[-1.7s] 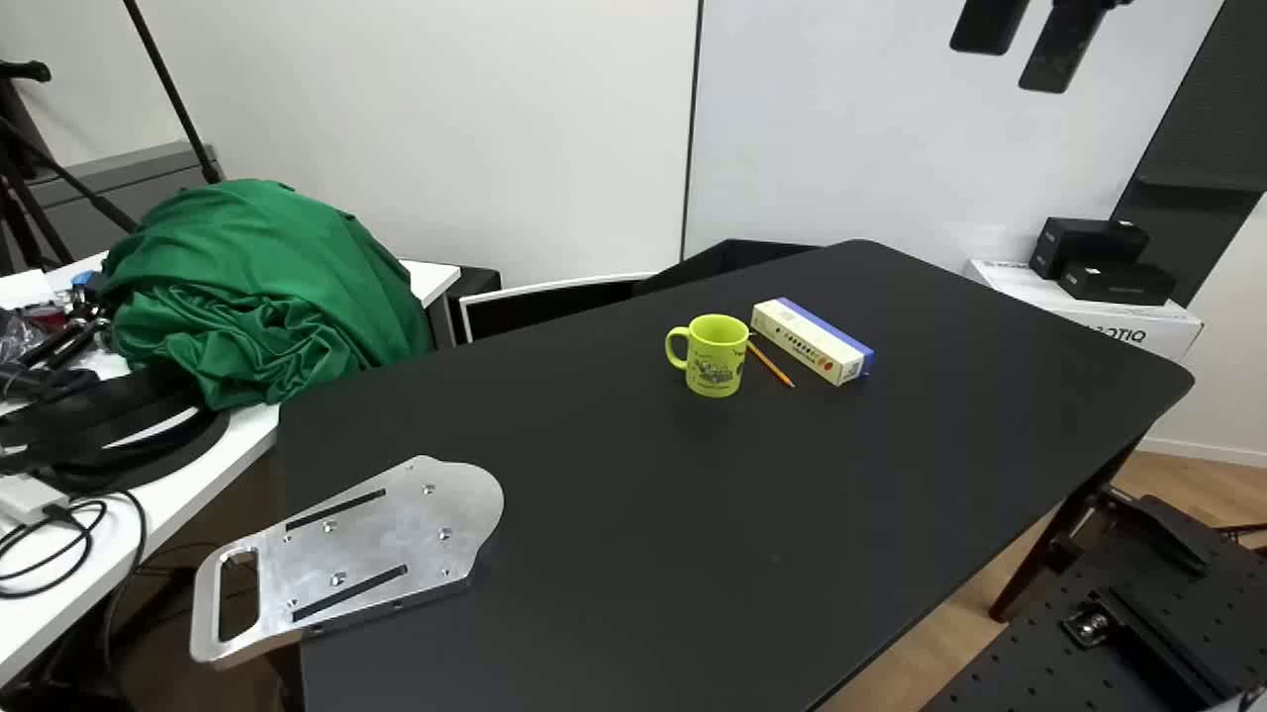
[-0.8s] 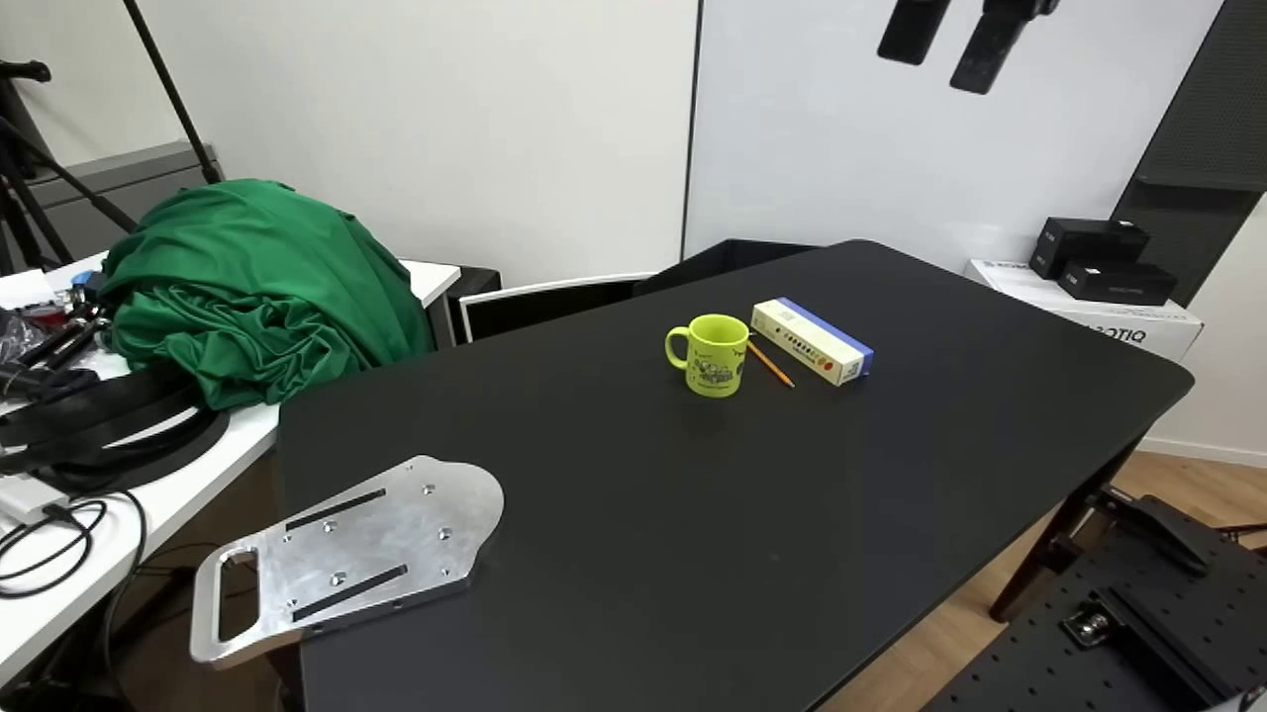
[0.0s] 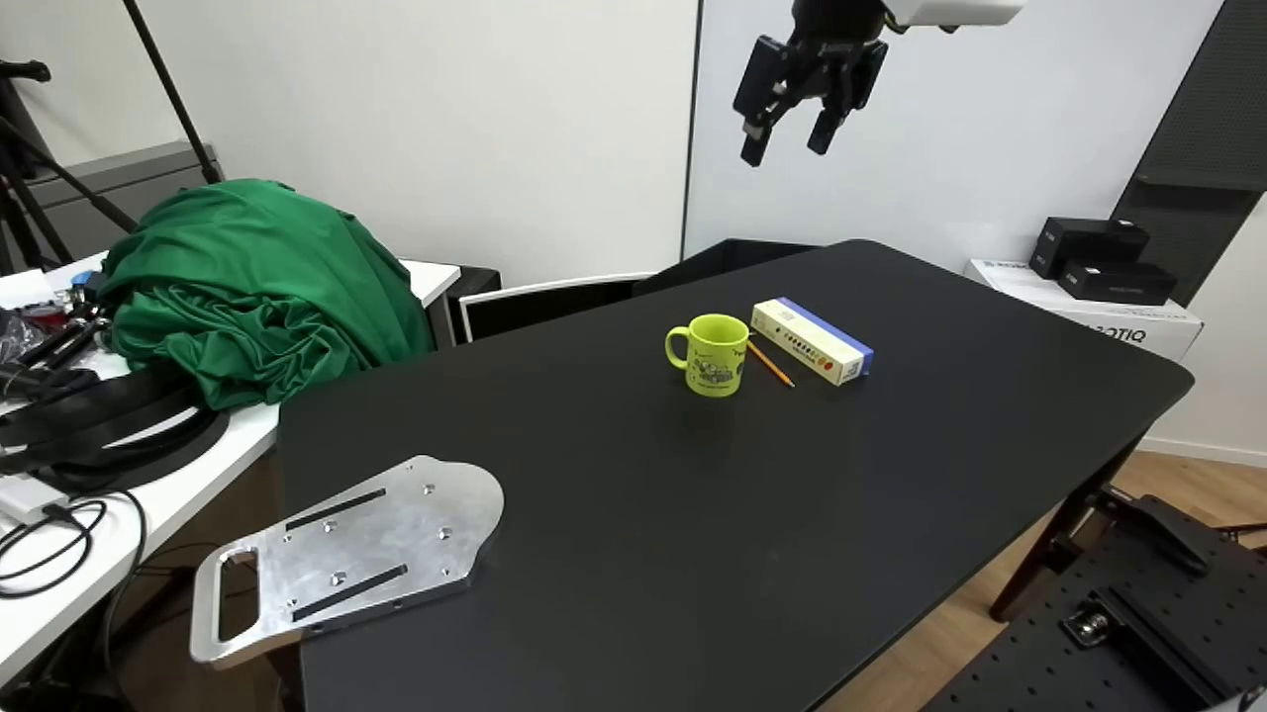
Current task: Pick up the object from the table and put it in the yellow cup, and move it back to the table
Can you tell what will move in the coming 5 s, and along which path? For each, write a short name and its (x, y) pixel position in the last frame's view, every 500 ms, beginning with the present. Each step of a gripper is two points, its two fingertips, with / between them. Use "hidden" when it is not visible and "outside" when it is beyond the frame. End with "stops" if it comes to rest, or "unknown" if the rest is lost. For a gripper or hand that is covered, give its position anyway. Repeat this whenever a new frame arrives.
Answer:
gripper: (813, 148)/(752, 158) (828, 184)/(773, 194) (826, 190)/(771, 201) (827, 254)/(776, 269) (830, 304)/(782, 318) (829, 307)/(781, 321) (815, 338)/(769, 355) (820, 351)/(773, 367) (816, 361)/(768, 372) (810, 370)/(769, 378) (796, 374)/(780, 378)

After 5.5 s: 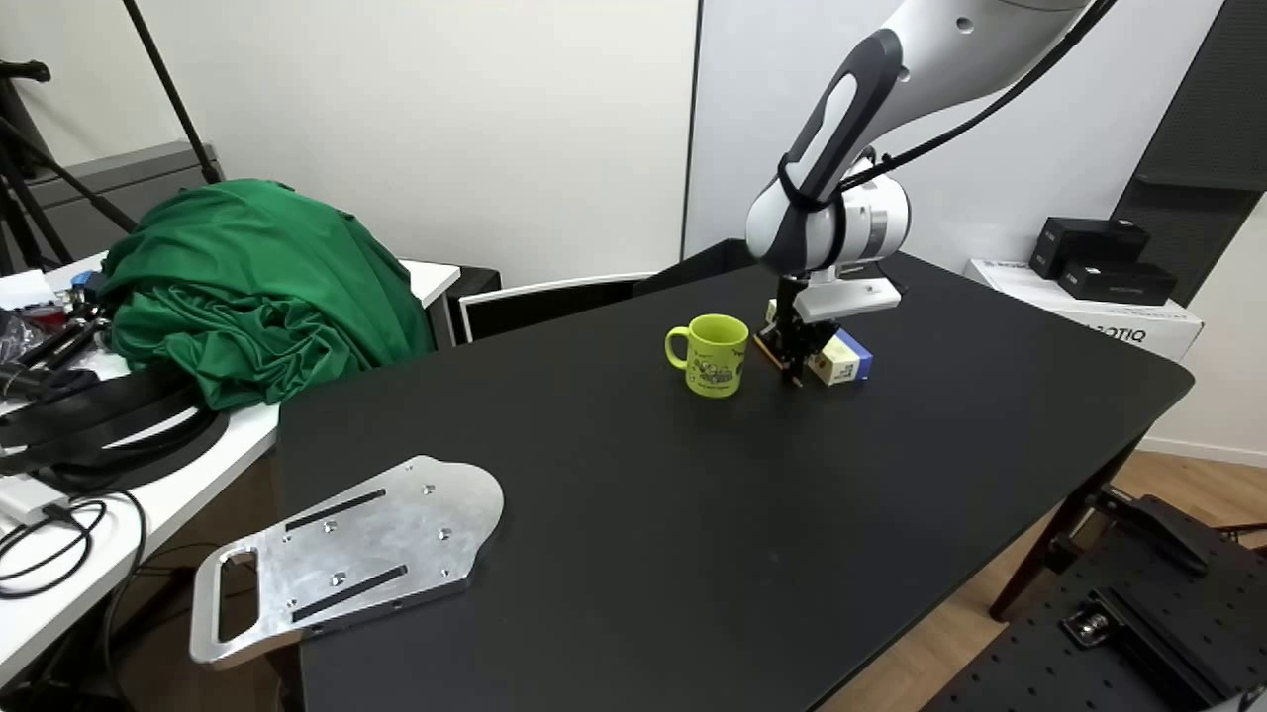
orange pencil: (778, 360) (768, 332) (782, 306) (779, 299) (766, 294) (751, 288) (736, 282) (726, 303) (718, 328) (717, 346) (717, 346)
gripper: (794, 375)/(789, 376) (781, 341)/(776, 342) (798, 310)/(792, 311) (791, 297)/(784, 297) (766, 301)/(760, 300) (748, 278)/(742, 277) (742, 267)/(735, 266) (730, 288)/(724, 287) (724, 313)/(718, 311) (733, 324)/(707, 318) (752, 326)/(693, 313)

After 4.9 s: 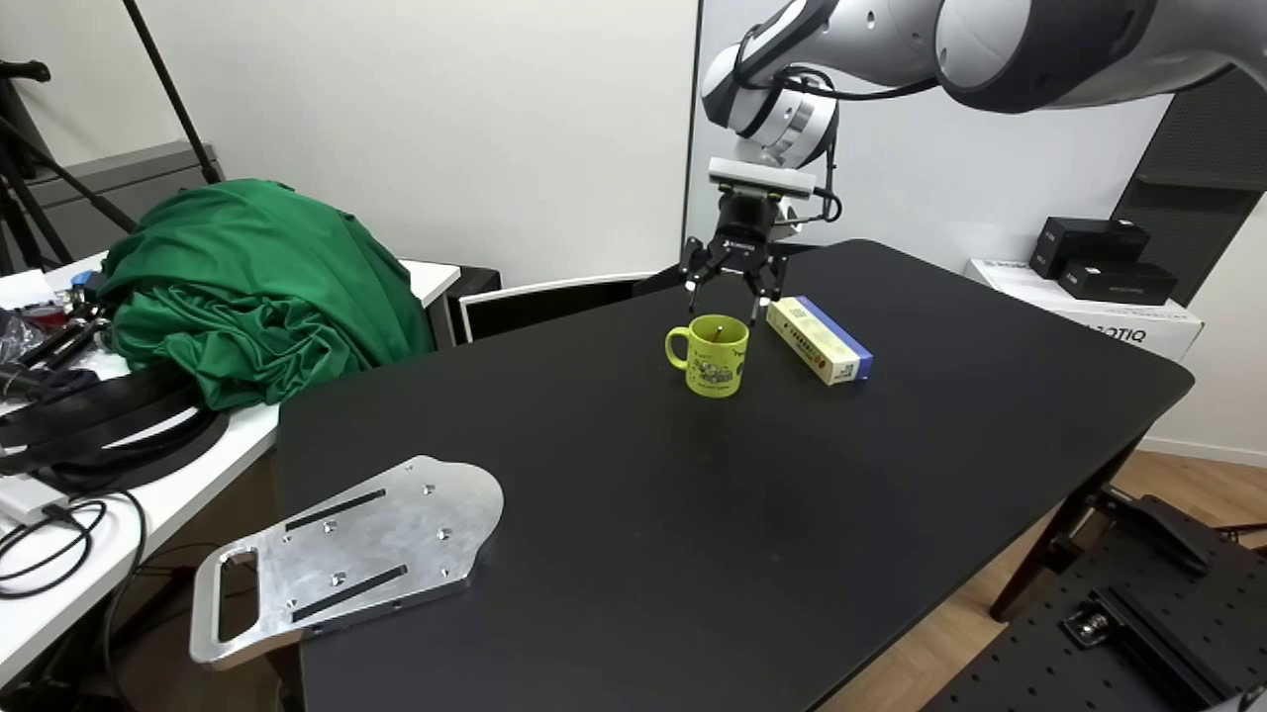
orange pencil: (717, 346) (717, 346) (717, 346) (713, 342) (709, 331) (710, 319) (711, 307) (707, 344) (707, 343) (708, 339) (705, 329)
yellow-green mug: (711, 356) (711, 356) (711, 356) (711, 356) (711, 356) (711, 356) (711, 356) (694, 356) (686, 350) (681, 344) (679, 342)
gripper: (749, 325)/(695, 313) (752, 337)/(690, 323) (737, 347)/(696, 337) (717, 342)/(709, 340) (715, 323)/(708, 322) (721, 283)/(714, 282) (733, 295)/(726, 295) (733, 352)/(727, 353) stops

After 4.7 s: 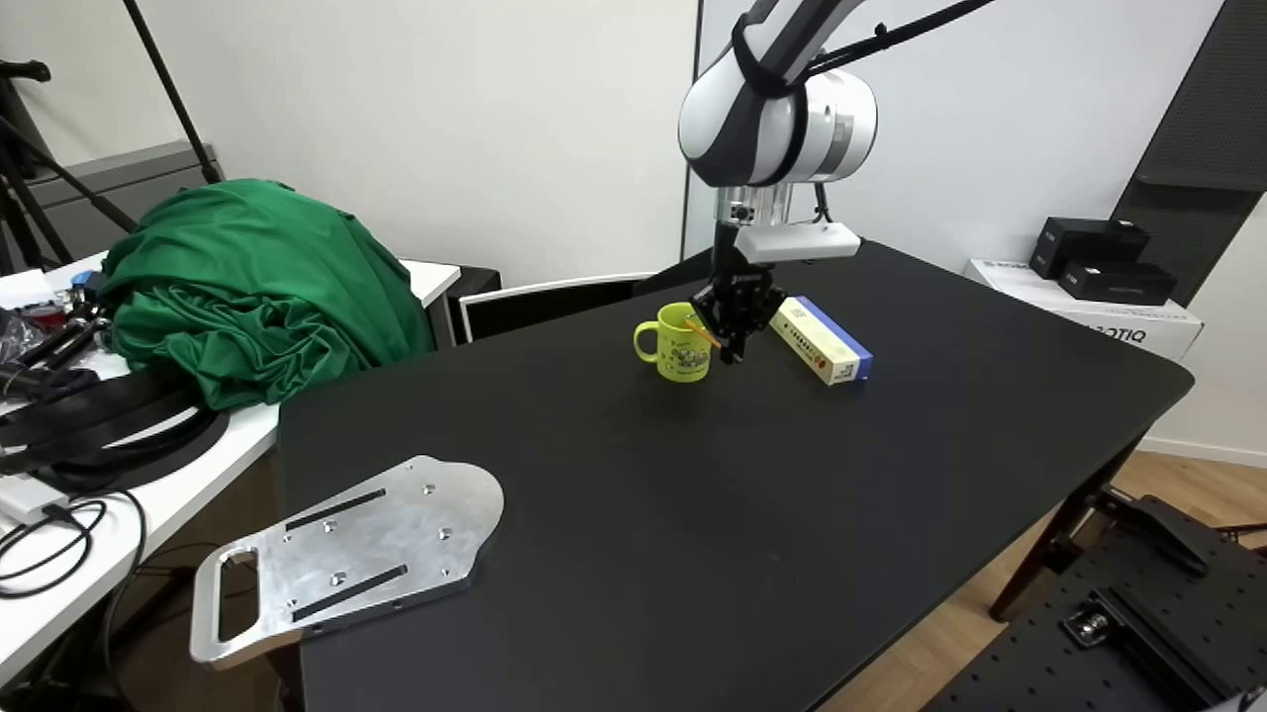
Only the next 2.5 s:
orange pencil: (709, 338) (703, 324) (699, 354) (714, 390) (730, 426) (742, 455)
gripper: (733, 359)/(728, 360) (726, 347)/(721, 347) (726, 378)/(721, 379) (742, 438)/(737, 439) (767, 481)/(762, 482) (784, 477)/(752, 486)

